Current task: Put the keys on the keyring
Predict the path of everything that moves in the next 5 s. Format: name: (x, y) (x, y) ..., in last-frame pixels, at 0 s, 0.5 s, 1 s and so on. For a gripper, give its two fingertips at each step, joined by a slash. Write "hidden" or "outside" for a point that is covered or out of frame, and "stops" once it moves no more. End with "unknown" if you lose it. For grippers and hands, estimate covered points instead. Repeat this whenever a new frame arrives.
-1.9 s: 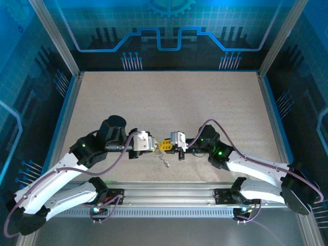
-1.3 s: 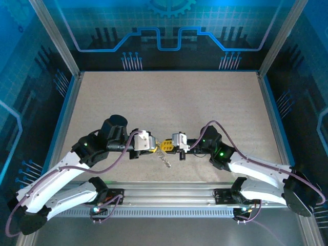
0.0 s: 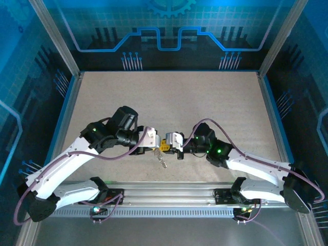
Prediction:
large metal keyring with small rings: (159, 154) (160, 154) (160, 153) (161, 153) (159, 152) (158, 151) (161, 149) (161, 150) (161, 150) (161, 149) (162, 147)
robot's left gripper: (156, 146)/(156, 146) (153, 143)/(154, 146) (156, 141)/(156, 146) (156, 145)/(156, 145) (155, 145)/(155, 145) (154, 143)/(154, 145) (154, 141)/(154, 146) (154, 137)/(155, 144) (154, 140)/(154, 144) stops
robot's right gripper: (159, 147)/(159, 146) (160, 146)/(160, 146) (160, 145)/(160, 144) (160, 147)/(160, 144) (158, 145)/(158, 141) (156, 143)/(156, 142) (160, 141)/(160, 140) (160, 142)/(160, 142) (160, 142)/(160, 142) (159, 142)/(159, 141) (159, 137)/(160, 136)

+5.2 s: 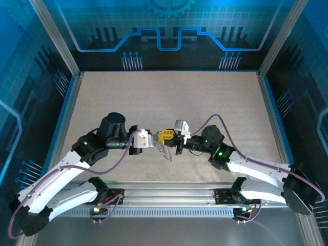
large metal keyring with small rings: (163, 146) (162, 148) (159, 152) stops
robot's left gripper: (156, 140)/(156, 141) (150, 136)/(151, 145) (146, 135)/(148, 144) (155, 137)/(156, 145) (152, 137)/(154, 146) (155, 140)/(156, 148) (155, 143)/(156, 148) (156, 146)/(156, 146) (154, 143)/(154, 143) (156, 148)/(156, 148) (156, 147)/(156, 148)
robot's right gripper: (159, 135)/(159, 135) (159, 136)/(159, 136) (158, 145)/(158, 144) (158, 147)/(158, 146) (158, 147)/(158, 146) (158, 146)/(158, 146) (158, 146)/(158, 146) (158, 145)/(159, 145) (159, 146)/(160, 142) (160, 148)/(160, 145) (159, 147)/(159, 146)

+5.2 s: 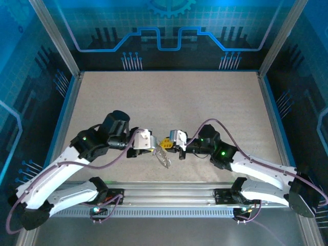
large metal keyring with small rings: (162, 153) (163, 153) (164, 152) (164, 152) (163, 151) (162, 152) (164, 151) (165, 151) (165, 152) (165, 150) (163, 146)
robot's left gripper: (155, 144)/(154, 147) (154, 139)/(156, 147) (158, 138)/(158, 144) (159, 142)/(160, 144) (160, 142)/(160, 142) (159, 144)/(159, 145) (157, 143)/(157, 148) (157, 137)/(158, 145) (159, 139)/(159, 145) (159, 145)/(159, 145) (160, 141)/(161, 147)
robot's right gripper: (161, 144)/(161, 144) (163, 143)/(163, 143) (163, 143)/(163, 143) (163, 143)/(163, 142) (163, 144)/(164, 139) (161, 144)/(161, 142) (163, 144)/(163, 143) (165, 143)/(165, 143) (164, 144)/(164, 144) (164, 143)/(164, 143) (165, 135)/(165, 134)

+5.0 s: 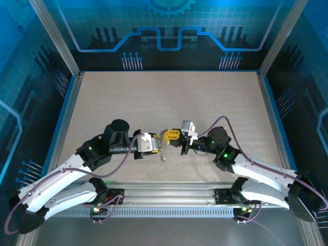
large metal keyring with small rings: (163, 146) (162, 150) (162, 156) (162, 160) (162, 157) (164, 155) (164, 151) (165, 148) (164, 151) stops
robot's left gripper: (160, 141)/(161, 147) (153, 133)/(155, 144) (152, 130)/(154, 139) (161, 133)/(163, 140) (160, 139)/(162, 145) (160, 144)/(161, 148) (162, 149)/(163, 153) (166, 159)/(166, 163) (149, 139)/(151, 146) (155, 123)/(158, 129) (163, 131)/(164, 136)
robot's right gripper: (165, 135)/(165, 134) (165, 136)/(165, 136) (164, 148)/(164, 148) (163, 151)/(163, 151) (164, 149)/(164, 148) (164, 147)/(164, 146) (163, 144)/(163, 143) (164, 139)/(164, 139) (165, 139)/(165, 139) (165, 144)/(165, 143) (165, 143)/(165, 143)

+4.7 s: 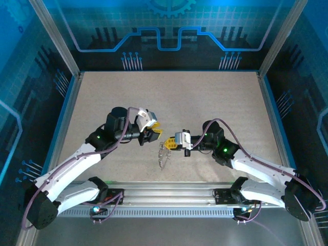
robot's left gripper: (160, 125)/(162, 131) (163, 134)/(164, 138) (164, 137)/(165, 142) (162, 140)/(163, 146) (161, 139)/(162, 145) (160, 138)/(162, 145) (163, 141)/(164, 146) (164, 140)/(164, 144) (164, 143)/(164, 143) (163, 143)/(163, 143) (162, 145)/(162, 146)

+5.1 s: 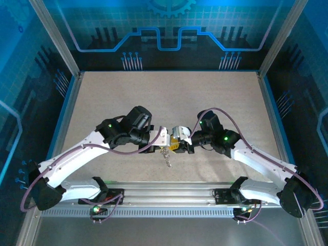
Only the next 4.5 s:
small red key: hidden hidden hidden hidden (164, 152) (169, 152) (173, 151) hidden hidden hidden
robot's left gripper: (163, 145)/(163, 145) (164, 144)/(164, 144) (164, 143)/(164, 144) (159, 141)/(161, 150) (164, 138)/(166, 147) (166, 141)/(168, 146) (164, 145)/(164, 146) (162, 143)/(162, 145) (159, 142)/(159, 143) (159, 141)/(159, 142)
robot's right gripper: (168, 148)/(168, 143) (167, 146)/(167, 141) (166, 143)/(166, 143) (168, 143)/(168, 143) (168, 141)/(168, 140) (168, 140)/(168, 140) (169, 141)/(169, 141) (167, 141)/(167, 141) stops

